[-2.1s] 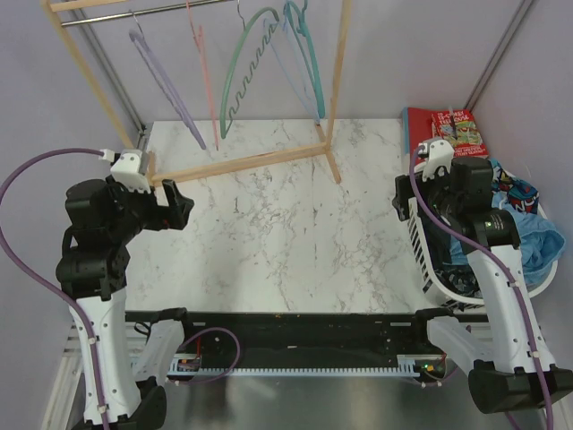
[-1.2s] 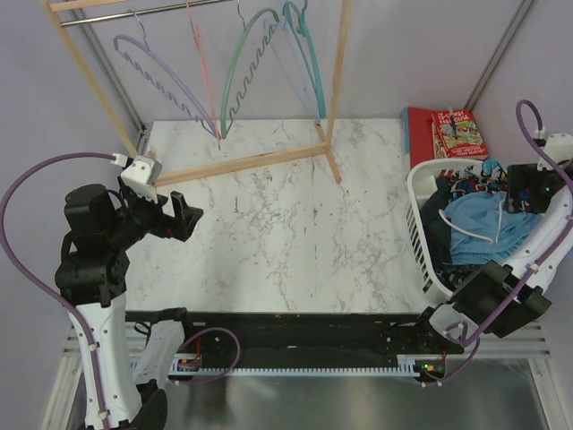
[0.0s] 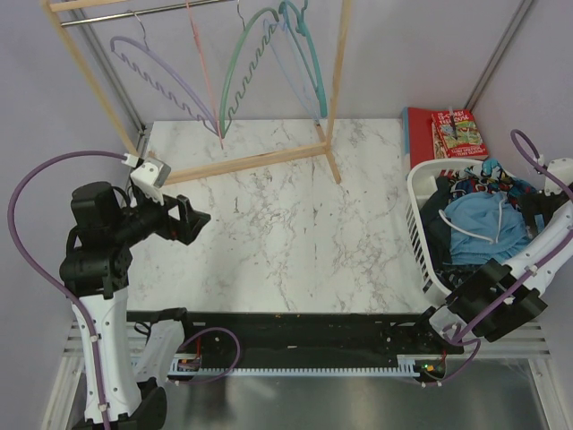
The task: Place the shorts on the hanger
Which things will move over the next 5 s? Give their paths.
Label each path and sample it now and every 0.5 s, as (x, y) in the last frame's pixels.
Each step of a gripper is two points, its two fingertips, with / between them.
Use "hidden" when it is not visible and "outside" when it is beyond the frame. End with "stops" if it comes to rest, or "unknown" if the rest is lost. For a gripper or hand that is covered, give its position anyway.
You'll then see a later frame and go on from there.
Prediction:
light blue shorts: (501, 233) (501, 233) (507, 198) (513, 127) (373, 167) (349, 237) (333, 242) (327, 249) (329, 250) (325, 247) (298, 226)
robot's left gripper: (180, 200)/(209, 214) (182, 199)/(210, 213) (180, 190)/(209, 203) (186, 176)/(211, 184) (194, 177)/(216, 186) (206, 214)/(222, 234) (207, 231)/(223, 249) (210, 236)/(223, 251) (225, 259)/(234, 282) (233, 261)/(235, 265) (217, 203)/(217, 203)
robot's right gripper: (530, 235)/(571, 228) (530, 252)/(556, 247) outside outside (371, 92)/(371, 92) (279, 224)/(279, 224) (234, 252)/(244, 233) (303, 230)/(318, 208) (323, 243)/(337, 225) (324, 240)/(324, 240) (321, 166)/(321, 166)

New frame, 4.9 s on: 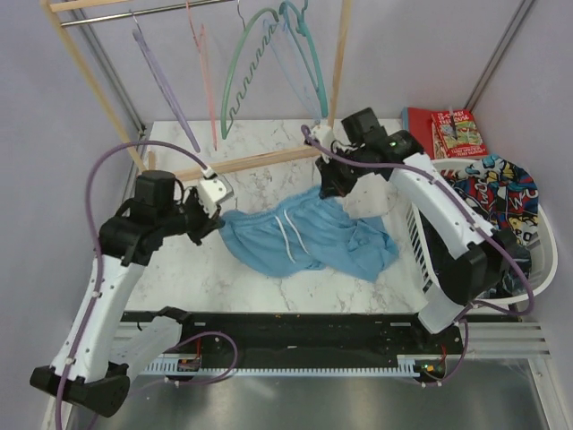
light blue shorts: (306, 235) (272, 202) (283, 240) (283, 250) stops
teal plastic hanger: (306, 52) (306, 52) (306, 52) (306, 52) (306, 52) (306, 52) (306, 52) (309, 48) (304, 41) (310, 36) (313, 36)
robot's left gripper: (223, 222)/(223, 222) (209, 190)/(209, 190) (228, 239)/(228, 239) (225, 265)/(231, 276) (220, 224)/(234, 251) (214, 216)/(233, 240) (211, 209)/(231, 231) stops
robot's right gripper: (322, 195)/(322, 195) (337, 156)/(337, 156) (323, 205)/(323, 205) (323, 250)/(330, 236) (332, 195)/(350, 170) (343, 94)/(369, 81) (312, 79)/(337, 68) (315, 81)/(330, 76) (318, 79)/(320, 78) (320, 80)/(323, 79) (324, 74)/(326, 73)

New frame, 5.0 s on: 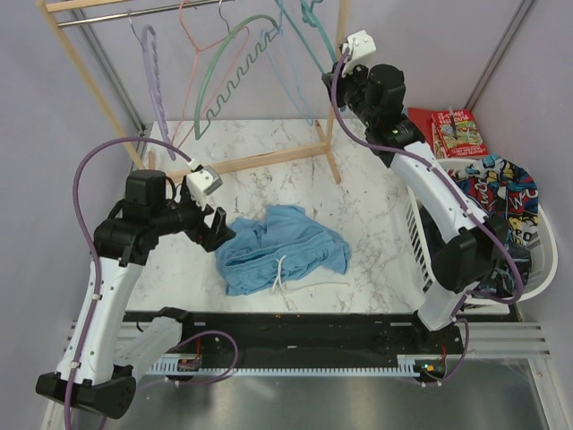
teal plastic hanger: (313, 36) (351, 71) (383, 166) (320, 218) (287, 248) (282, 237) (292, 243) (295, 245) (310, 236) stops
robot's left gripper: (215, 211)/(235, 233) (218, 217)/(237, 239) (214, 230)/(234, 254) (214, 234)/(232, 264) (233, 244)/(242, 272) (239, 261)/(240, 264) (233, 263)/(234, 265) (229, 261)/(233, 274) (230, 253)/(237, 272) (229, 255)/(233, 266) (231, 254)/(234, 263)
robot's right gripper: (325, 76)/(327, 75) (366, 119)/(369, 118) (400, 207)/(403, 206) (366, 250)/(367, 248) (347, 259)/(347, 256) (332, 261)/(330, 227) (287, 253)/(281, 226) (277, 242)/(277, 242) (304, 231)/(304, 231) stops

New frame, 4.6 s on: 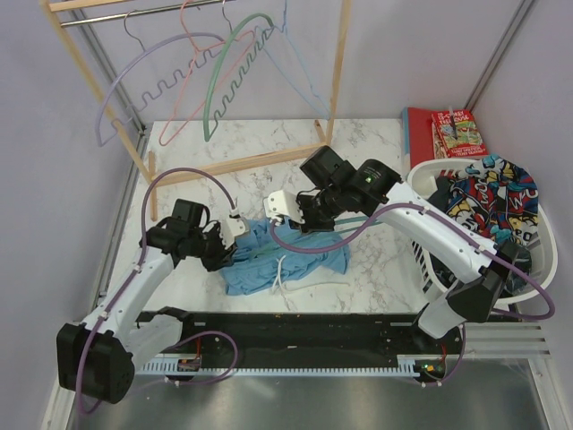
teal plastic hanger: (306, 235) (305, 235) (304, 235) (304, 230) (304, 227) (303, 229) (303, 232) (294, 236) (286, 240) (281, 244) (281, 244)
robot's left gripper: (230, 256)/(233, 263) (231, 253)/(235, 261) (234, 243)/(239, 255) (236, 250)/(238, 253) (236, 254)/(236, 254) (236, 254)/(236, 255) (238, 258)/(238, 258) (242, 258)/(242, 258) (243, 257)/(243, 257) (227, 247)/(233, 264) (220, 262)/(224, 279)
robot's right gripper: (301, 231)/(301, 231) (301, 233)/(301, 233) (301, 233)/(301, 233) (301, 228)/(301, 228) (294, 223)/(294, 223) (295, 226)/(295, 226) (297, 231)/(297, 231) (292, 231)/(292, 231) (275, 241)/(275, 241) (269, 245)/(269, 245) (268, 244)/(268, 244)

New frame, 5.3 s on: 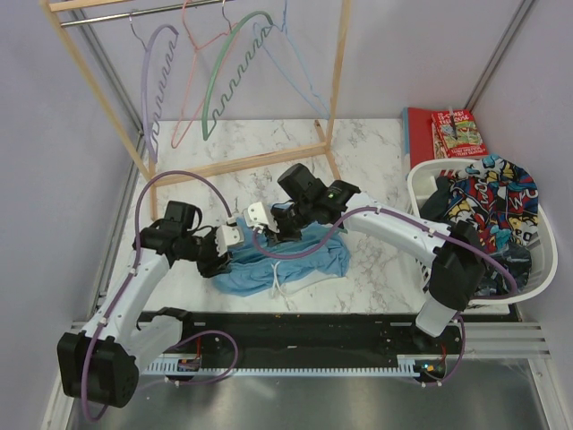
teal plastic hanger: (281, 244) (281, 244) (286, 252) (289, 266) (289, 267) (289, 268) (290, 260) (290, 252) (291, 246) (292, 242) (293, 239)
robot's left gripper: (228, 257)/(231, 271) (233, 264)/(234, 266) (232, 267)/(233, 271) (233, 270)/(233, 274) (232, 271)/(232, 275) (232, 272)/(232, 276) (233, 268)/(234, 272) (232, 263)/(232, 267) (232, 260)/(233, 264) (233, 260)/(234, 263) (241, 255)/(241, 259)
robot's right gripper: (267, 244)/(267, 244) (267, 245)/(264, 236) (312, 206)/(320, 183) (312, 252)/(320, 241) (314, 263)/(323, 252) (310, 258)/(319, 250) (312, 266)/(316, 261) (338, 240)/(338, 240) (355, 236)/(355, 236) (362, 231)/(362, 231) (354, 229)/(354, 229)

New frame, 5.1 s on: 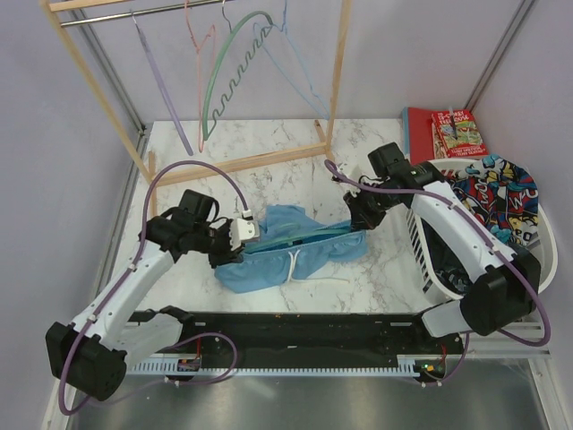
light blue shorts: (287, 249) (287, 247) (286, 245) (286, 246) (287, 247) (304, 247) (330, 214) (331, 169) (331, 155) (340, 173) (346, 197)
teal plastic hanger: (294, 238) (291, 239) (288, 243) (288, 249) (291, 250) (316, 231) (358, 174) (357, 108) (348, 90) (359, 116) (356, 150)
robot's left gripper: (241, 256)/(242, 259) (243, 254)/(243, 258) (240, 255)/(241, 259) (242, 260)/(242, 264) (242, 262)/(242, 266) (246, 222)/(251, 257) (247, 217)/(253, 253) (246, 218)/(253, 254) (247, 196)/(258, 229) (301, 140)/(306, 168) (350, 143)/(349, 157)
robot's right gripper: (353, 229)/(353, 228) (355, 217)/(367, 196) (334, 238)/(332, 209) (323, 254)/(318, 236) (320, 260)/(319, 256) (351, 244)/(351, 244) (376, 193)/(376, 193) (362, 127)/(362, 127) (347, 121)/(347, 121) (367, 144)/(367, 144) (367, 188)/(367, 188)

